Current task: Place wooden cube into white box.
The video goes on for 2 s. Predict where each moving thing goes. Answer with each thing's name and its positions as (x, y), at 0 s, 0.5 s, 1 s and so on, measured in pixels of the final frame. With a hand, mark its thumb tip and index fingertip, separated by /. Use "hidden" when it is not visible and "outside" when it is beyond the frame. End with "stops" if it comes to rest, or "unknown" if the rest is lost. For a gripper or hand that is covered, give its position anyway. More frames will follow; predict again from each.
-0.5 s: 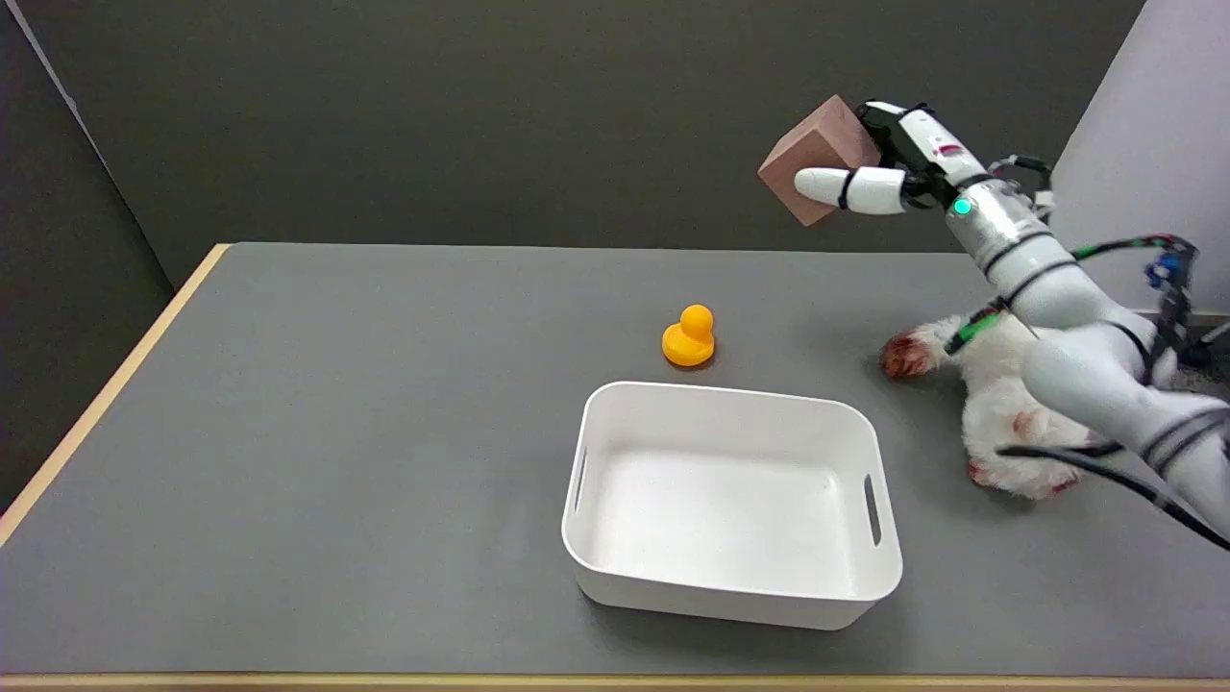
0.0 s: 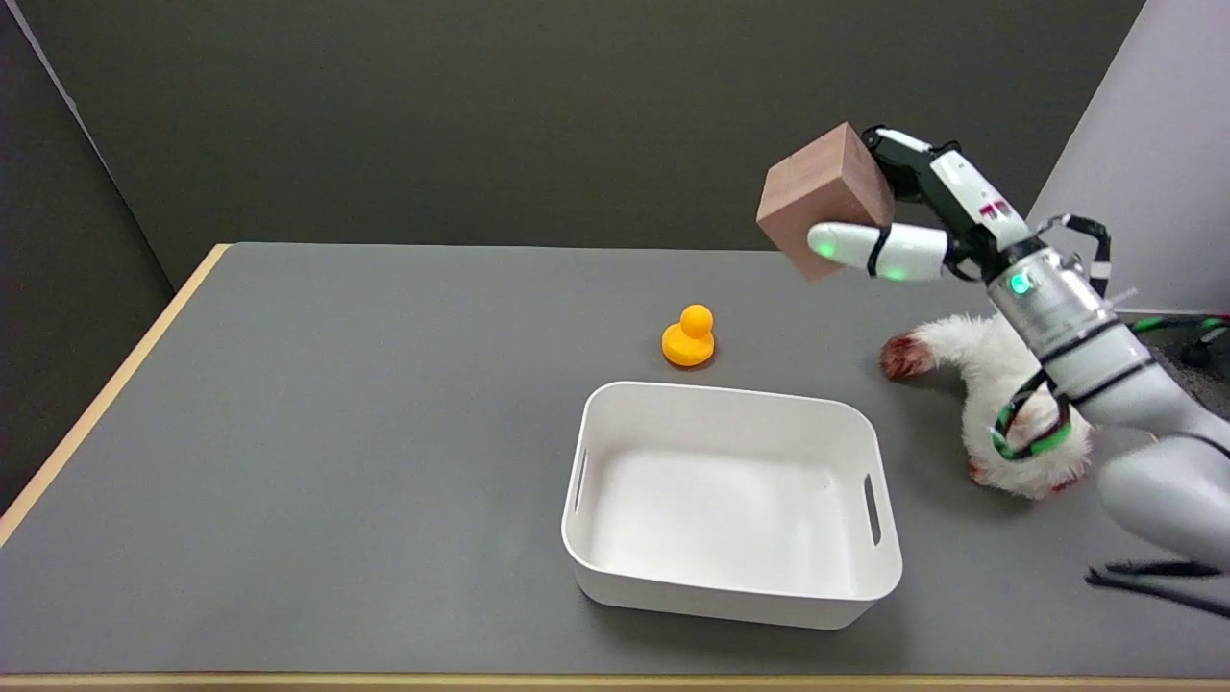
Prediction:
wooden cube: (824, 200) (796, 309) (792, 367) (789, 425) (786, 482)
robot hand: (813, 238)/(861, 138) (796, 373)/(823, 229) (812, 377)/(823, 226) (828, 381)/(824, 222) (844, 384)/(824, 219)

